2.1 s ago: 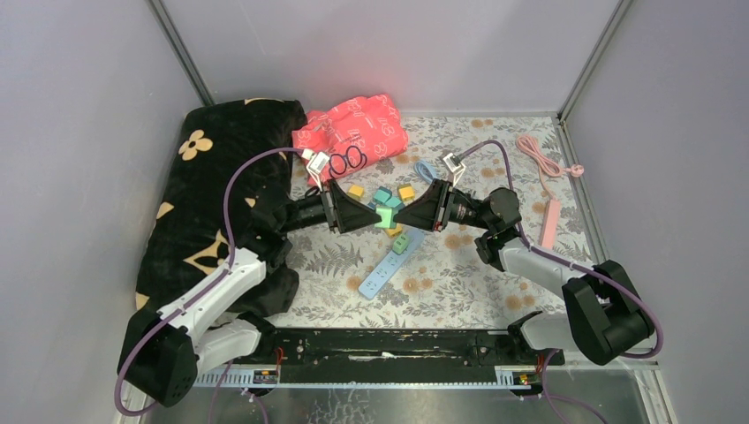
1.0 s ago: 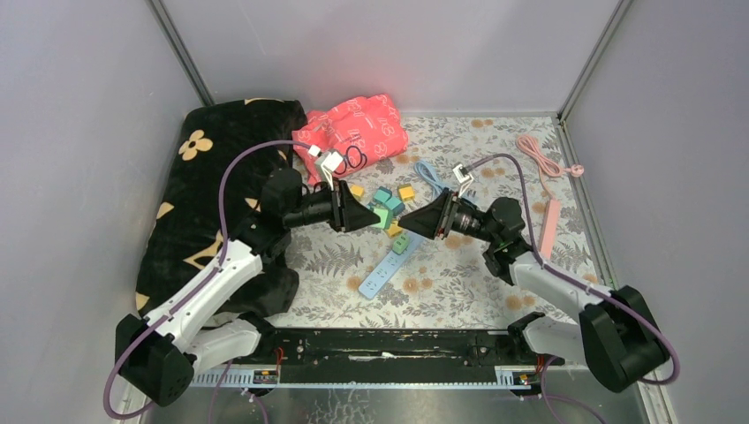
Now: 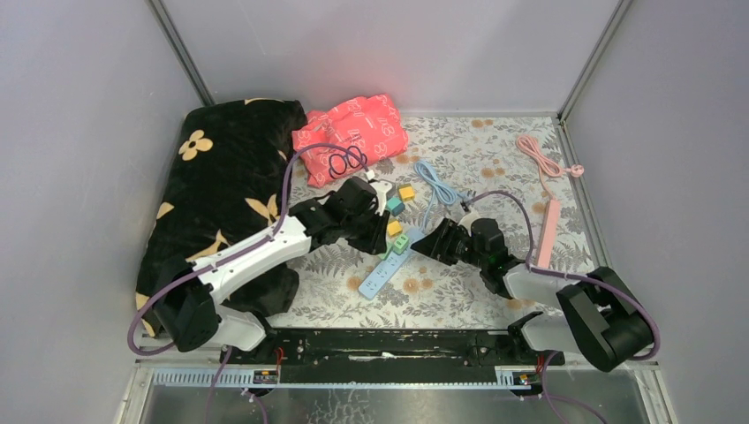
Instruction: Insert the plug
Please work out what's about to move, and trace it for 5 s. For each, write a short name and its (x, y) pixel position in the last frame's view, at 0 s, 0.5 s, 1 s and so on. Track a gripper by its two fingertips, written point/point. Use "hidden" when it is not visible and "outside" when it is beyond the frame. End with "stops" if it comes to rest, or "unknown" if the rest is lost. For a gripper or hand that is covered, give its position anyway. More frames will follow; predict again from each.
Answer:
robot's right gripper: (412, 245)/(421, 249) (408, 252)/(414, 256) (406, 255)/(409, 257) stops

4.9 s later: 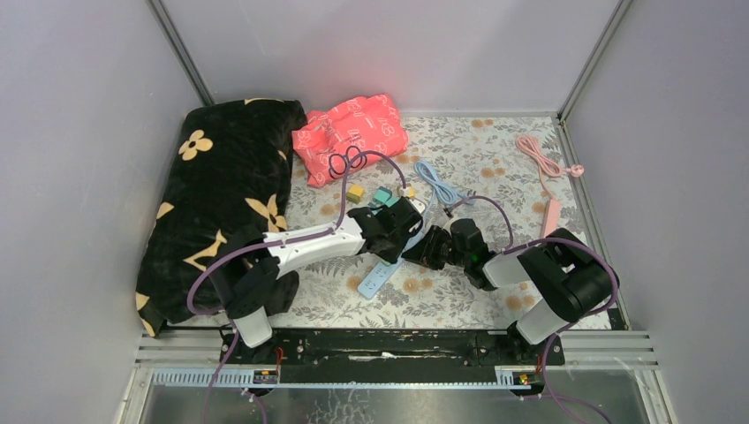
robot's left gripper: (387, 254)/(394, 258) (387, 253)/(394, 257) (383, 255)/(400, 265) (368, 247)/(393, 258) (336, 241)/(367, 246) (332, 215)/(362, 223) (326, 218)/(356, 227) (326, 219)/(356, 228) (327, 221)/(356, 230) (325, 220)/(355, 228) (327, 217)/(357, 223)
robot's right gripper: (403, 255)/(405, 257) (402, 255)/(405, 257) (402, 255)/(407, 257) (410, 246)/(424, 249) (418, 230)/(444, 228) (406, 211)/(434, 204) (399, 206)/(422, 199) (399, 192)/(418, 187) (401, 193)/(418, 188) (401, 191)/(415, 188) (398, 175)/(412, 174)

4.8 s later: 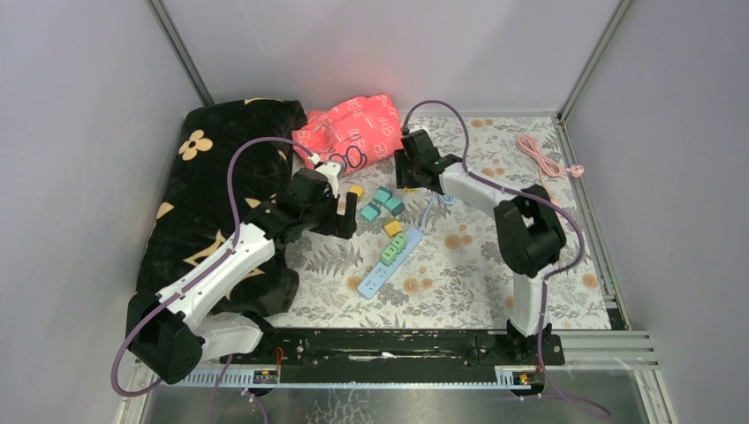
yellow plug: (408, 185) (405, 189) (403, 197) (399, 203) hidden hidden (392, 207) (384, 214) (370, 216) (371, 225) (376, 233)
robot's left gripper: (325, 218)/(355, 225) (343, 215)/(372, 218) (367, 214)/(396, 216) (370, 207)/(399, 208) (379, 204)/(408, 206) (386, 203)/(406, 204) (391, 206)/(399, 207) (380, 218)/(389, 220) (365, 219)/(372, 222) (366, 229)/(373, 232) (373, 236)/(379, 239)
robot's right gripper: (400, 182)/(414, 180) (397, 181)/(410, 183) (396, 186)/(406, 192) (395, 190)/(402, 199) (394, 191)/(400, 201) (393, 193)/(398, 203) (392, 196)/(397, 206) (393, 199)/(406, 210) (383, 217)/(399, 209) (387, 247)/(392, 215) (381, 254)/(383, 222)

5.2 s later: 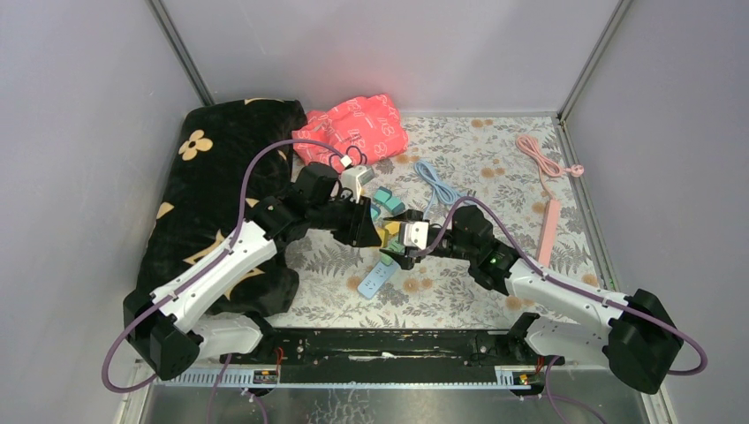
yellow plug: (379, 237) (382, 237) (382, 234) (384, 231) (383, 229) (382, 228) (380, 233) (368, 247) hidden hidden (376, 265)
robot's left gripper: (375, 238)/(381, 241) (377, 239)/(383, 241) (368, 227)/(385, 232) (368, 225)/(383, 228) (377, 224)/(385, 225) (379, 227)/(384, 228) (372, 227)/(379, 229) (364, 244)/(371, 247) (368, 254)/(375, 257) (370, 258)/(377, 262) (372, 262)/(379, 266)
robot's right gripper: (380, 249)/(383, 219) (380, 246)/(381, 227) (378, 243)/(382, 224) (378, 241)/(384, 223) (378, 239)/(385, 221) (377, 237)/(384, 220) (379, 241)/(389, 225) (391, 246)/(406, 239) (399, 260)/(409, 261) (394, 263)/(402, 265) (393, 265)/(398, 267)

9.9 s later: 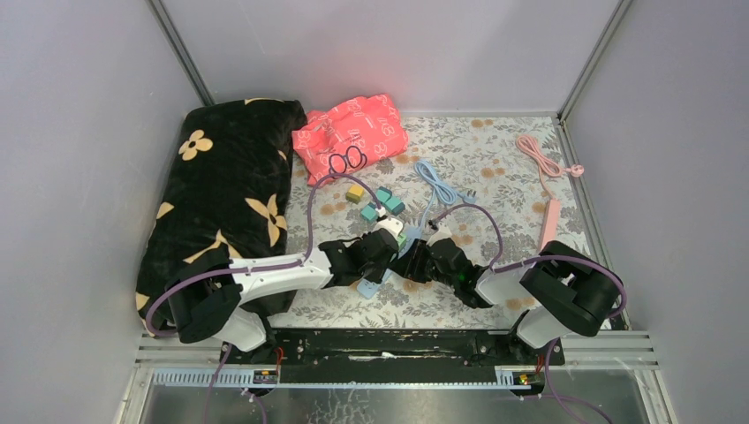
teal plug: (394, 205) (394, 205) (394, 205) (394, 205) (394, 205) (394, 205) hidden hidden hidden (387, 232) (387, 233)
robot's left gripper: (375, 270)/(382, 273) (372, 268)/(385, 275) (359, 247)/(389, 259) (325, 221)/(358, 228) (305, 210)/(341, 214) (295, 205)/(330, 205) (300, 205)/(332, 205) (318, 211)/(347, 213) (330, 216)/(357, 216) (350, 229)/(370, 227) (370, 236)/(386, 234)
robot's right gripper: (391, 265)/(397, 266) (390, 260)/(402, 261) (404, 249)/(430, 245) (398, 216)/(429, 205) (394, 210)/(418, 198) (390, 211)/(410, 200) (392, 210)/(404, 202) (393, 204)/(405, 196) (387, 222)/(396, 210) (383, 242)/(390, 226) (381, 244)/(385, 227)

